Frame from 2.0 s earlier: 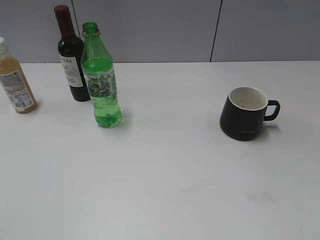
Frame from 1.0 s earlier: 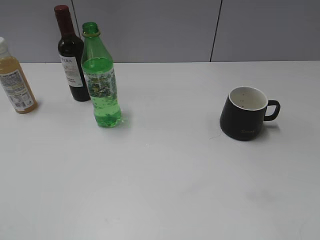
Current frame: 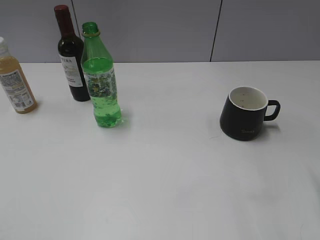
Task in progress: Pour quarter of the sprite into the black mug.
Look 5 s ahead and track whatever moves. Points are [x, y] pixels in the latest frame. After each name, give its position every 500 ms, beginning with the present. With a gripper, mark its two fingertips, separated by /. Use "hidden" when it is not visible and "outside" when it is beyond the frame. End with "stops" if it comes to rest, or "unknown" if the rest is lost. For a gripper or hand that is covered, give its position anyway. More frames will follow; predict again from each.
black mug: [246, 113] [246, 113] [246, 113] [246, 113] [246, 113] [246, 113] [246, 113] [244, 111] [243, 111] [241, 110] [242, 108]
robot's right gripper: outside [294, 95]/outside [286, 108]/[317, 105] [280, 123]/[310, 121] [276, 135]/[305, 134] [273, 124]/[301, 123] [276, 120]/[304, 118] [272, 104]/[300, 103] [267, 106]/[293, 104] [264, 101]/[288, 98] [270, 99]/[272, 99]

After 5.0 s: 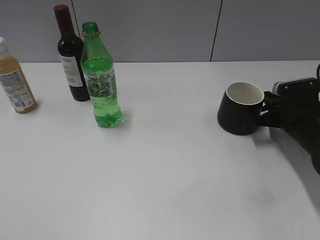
black mug: [242, 108] [227, 113] [212, 119] [197, 124] [173, 130] [149, 135] [135, 138] stops
robot's right gripper: [270, 100]/[272, 100] [276, 114]/[277, 113] [267, 113]/[269, 113] [221, 103]/[222, 102] [168, 96]/[169, 95] [155, 105]/[156, 104] [156, 115]/[157, 114] [157, 133]/[175, 120] [191, 124]/[212, 115] [252, 88]/[276, 83] [293, 77]/[318, 76]

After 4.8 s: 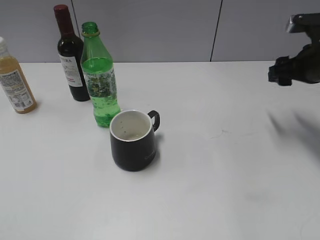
robot's left gripper: outside outside outside outside outside outside outside outside outside outside/[20, 32] [44, 60]/[70, 71]
robot's right gripper: [278, 77]/[303, 75] outside outside outside outside outside outside stops

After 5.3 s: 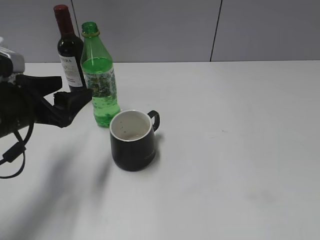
green Sprite bottle: [101, 78] [101, 78] [101, 77] [101, 77] [101, 76] [83, 72] [66, 68] [42, 77] [38, 83] [41, 86] [42, 89]
robot's left gripper: [61, 82]/[88, 94] [78, 81]/[103, 92] [94, 71]/[116, 82] [103, 71]/[123, 82] [107, 72]/[121, 80] [100, 68]/[115, 76] [69, 63]/[87, 71] [42, 76]/[63, 86] [42, 75]/[63, 90] [37, 74]/[55, 93] [34, 75]/[50, 95]

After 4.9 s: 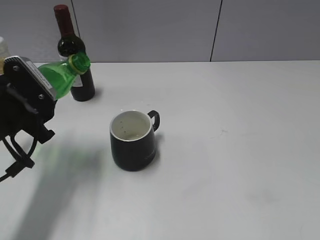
green Sprite bottle: [41, 89] [44, 86] [48, 83] [48, 79] [47, 76] [48, 81] [48, 76] [63, 71] [80, 66] [97, 61] [103, 63]
robot's left gripper: [35, 76]/[52, 96] [41, 68]/[54, 90] [44, 65]/[53, 87] [41, 59]/[46, 81] [39, 55]/[43, 77] [44, 64]/[57, 85] [42, 69]/[65, 81] [59, 72]/[80, 78] [81, 63]/[99, 69] [102, 57]/[117, 63] [119, 61]/[133, 68]

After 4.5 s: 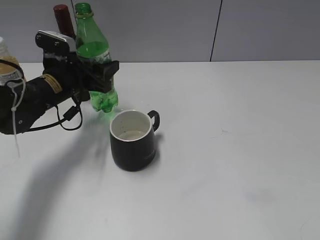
green Sprite bottle: [97, 61] [103, 63] [109, 65] [114, 67] [113, 70] stops
robot's left gripper: [101, 57]/[117, 63] [119, 61]/[133, 67] [117, 64]/[132, 70] [115, 59]/[136, 68] [108, 62]/[130, 72] [92, 69]/[114, 79] [59, 63]/[84, 76] outside/[22, 97] outside outside outside

